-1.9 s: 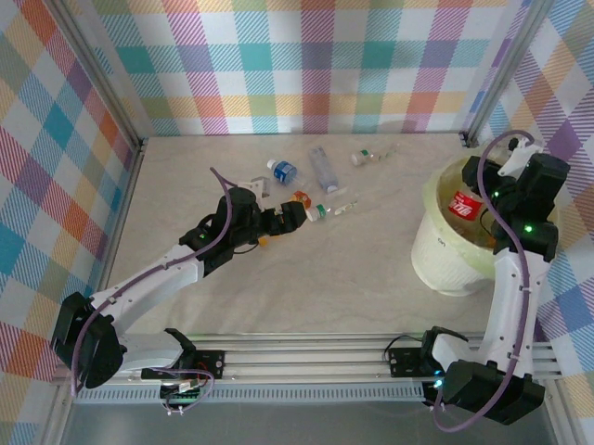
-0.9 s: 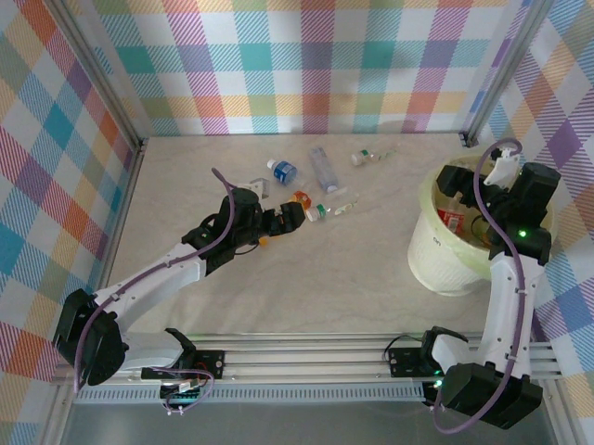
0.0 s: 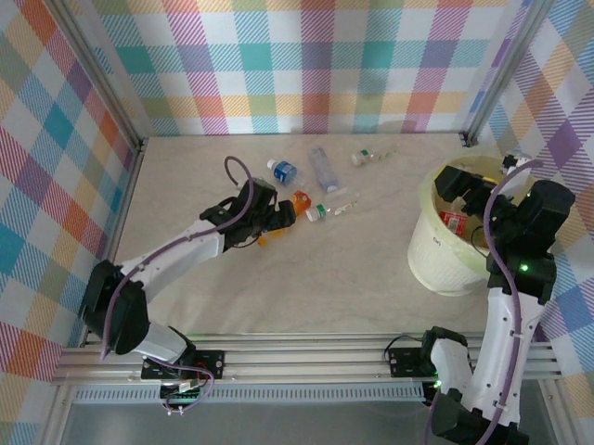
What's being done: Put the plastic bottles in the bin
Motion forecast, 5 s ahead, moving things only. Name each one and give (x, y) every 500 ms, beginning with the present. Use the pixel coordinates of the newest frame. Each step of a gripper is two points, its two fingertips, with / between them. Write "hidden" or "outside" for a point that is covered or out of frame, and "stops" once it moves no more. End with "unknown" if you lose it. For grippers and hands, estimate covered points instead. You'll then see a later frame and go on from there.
orange bottle: (287, 214) (287, 214) (286, 213) (286, 214) (279, 217) (278, 207) (289, 206) (300, 205) (309, 203) (328, 196) (390, 165)
robot's left gripper: (254, 219)/(286, 211) (254, 217)/(285, 216) (263, 223)/(289, 226) (272, 226)/(289, 228) (264, 233)/(280, 234) (269, 221)/(282, 220) (285, 215)/(294, 214) (299, 220)/(306, 221) (301, 219)/(311, 219) (302, 210)/(317, 213) (301, 204)/(315, 208)
robot's right gripper: (444, 167)/(473, 176) (402, 182)/(424, 177) (353, 195)/(373, 185) (348, 188)/(375, 182) (308, 199)/(336, 192) (290, 198)/(320, 195) (286, 185)/(315, 191) (284, 181)/(307, 188) (292, 182)/(306, 188) (316, 172)/(331, 176) (365, 144)/(384, 142)

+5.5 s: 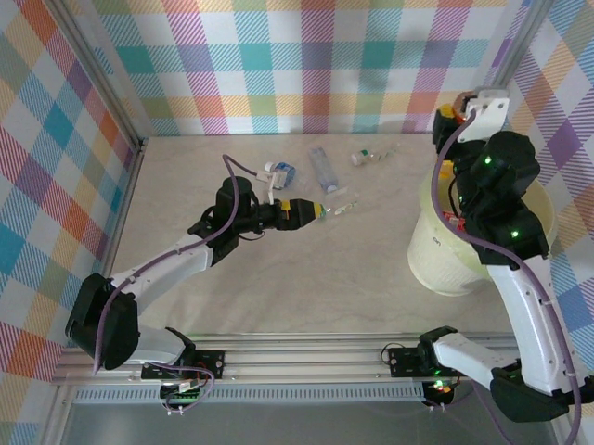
orange bottle: (456, 132) (491, 173) (489, 196) (488, 231) (489, 235) stops
robot's left gripper: (304, 209)/(320, 209) (301, 210)/(319, 208) (304, 213)/(322, 208) (304, 213)/(322, 208) (296, 212)/(317, 204) (273, 220)/(298, 207) (251, 229)/(277, 216) (233, 239)/(260, 224) (223, 247)/(250, 231) (223, 248)/(250, 232) (226, 249)/(254, 235)
robot's right gripper: (449, 106)/(478, 105) (494, 135)/(521, 137) (491, 174)/(514, 179) (474, 175)/(514, 185) (460, 164)/(503, 175) (364, 164)/(400, 159) (306, 188)/(339, 177) (307, 198)/(340, 200) (322, 191)/(350, 205) (330, 190)/(353, 207) (338, 205)/(353, 214)

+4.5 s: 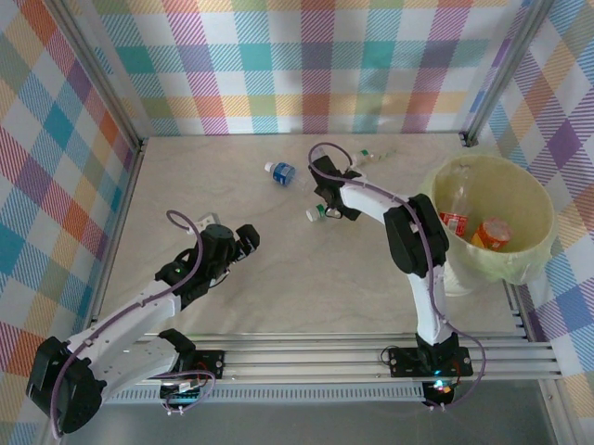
large clear bottle with green label: (334, 205) (343, 206) (350, 198) (347, 195) (387, 168) (462, 162) (491, 187) (496, 194) (493, 197) (490, 202) (487, 207)
robot's left gripper: (223, 248)/(250, 232) (225, 249)/(253, 234) (237, 247)/(265, 233) (244, 242)/(271, 229) (250, 239)/(277, 226) (257, 235)/(284, 221) stops
robot's right gripper: (330, 190)/(354, 207) (337, 205)/(353, 214) (330, 198)/(347, 201) (331, 186)/(348, 187) (369, 160)/(389, 157) (445, 150)/(471, 151) (476, 163)/(502, 169) (499, 158)/(523, 168) (488, 154)/(520, 167) (477, 154)/(517, 171) (475, 163)/(511, 183)

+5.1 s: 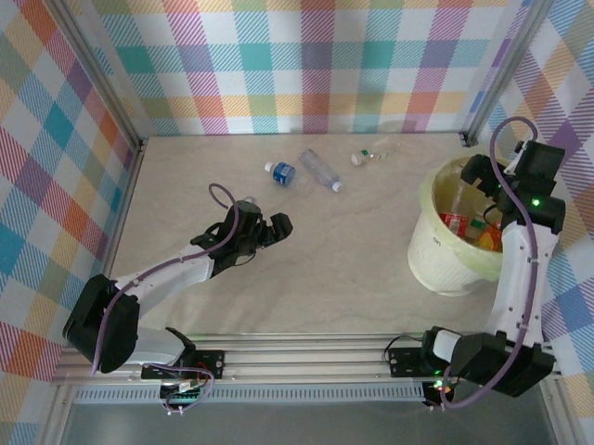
clear bottle with blue label: (289, 177) (289, 177) (289, 177) (289, 177) (289, 177) (289, 177) (290, 178) (284, 179) (274, 179) (276, 179) (285, 178)
robot's left gripper: (260, 237)/(286, 225) (259, 237)/(286, 225) (265, 232)/(291, 219) (271, 208)/(296, 190) (266, 183)/(286, 163) (273, 181)/(289, 162) (279, 179)/(289, 166) (272, 183)/(284, 171) (262, 182)/(273, 169) (275, 175)/(284, 164) (284, 174)/(292, 164)
robot's right gripper: (476, 168)/(511, 188) (460, 163)/(491, 181) (445, 158)/(472, 171) (393, 179)/(419, 178) (325, 199)/(352, 197) (305, 242)/(334, 249) (298, 258)/(323, 265) (296, 255)/(322, 260) (292, 216)/(322, 205) (275, 199)/(301, 193) (272, 198)/(294, 193)

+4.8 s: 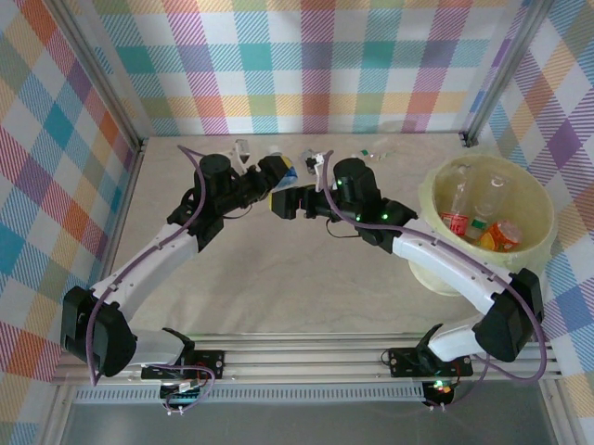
orange bottle: (497, 238) (497, 238) (497, 238) (497, 238) hidden (497, 238) (497, 238) (497, 238) (486, 235) stops
clear bottle with blue label: (283, 179) (288, 176) (292, 173) (345, 167) (436, 164) (518, 177) (536, 192) (531, 200) (514, 221) (509, 226) (509, 226)
robot's left gripper: (281, 175)/(290, 165) (285, 172)/(294, 162) (284, 173)/(295, 160) (272, 170)/(289, 156) (265, 173)/(283, 158) (268, 178)/(287, 161) (280, 172)/(299, 154) (283, 174)/(302, 155) (283, 178)/(302, 158) (282, 179)/(301, 159) (267, 190)/(288, 171)
robot's right gripper: (270, 198)/(294, 192) (276, 198)/(292, 196) (280, 195)/(294, 194) (325, 185)/(342, 187) (417, 182)/(443, 183) (495, 187)/(523, 198) (514, 201)/(543, 208) (506, 195)/(556, 206) (481, 209)/(524, 222) (480, 187)/(522, 206) (437, 168)/(470, 183)

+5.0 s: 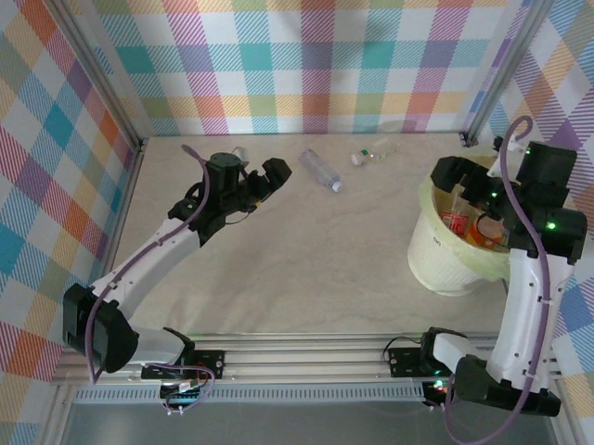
clear bluish unlabelled bottle: (320, 170) (320, 170) (320, 170) (320, 170) (320, 171) (319, 175) (327, 169) (350, 161) (425, 152) (503, 162) (526, 188)
robot's left gripper: (267, 190)/(288, 171) (254, 200)/(277, 180) (246, 212)/(270, 192) (229, 228)/(254, 206) (241, 242)/(264, 220) (250, 235)/(271, 214) (277, 221)/(300, 210) (302, 217)/(324, 213) (318, 209)/(340, 206) (324, 205)/(347, 201) (331, 208)/(354, 201)
robot's right gripper: (438, 168)/(472, 183) (351, 165)/(381, 166) (306, 181)/(337, 175) (309, 185)/(334, 168) (312, 185)/(336, 173) (315, 189)/(330, 183) (315, 178)/(331, 171) (342, 191)/(360, 183) (408, 168)/(432, 163) (486, 180)/(513, 183) (510, 209)/(536, 215)

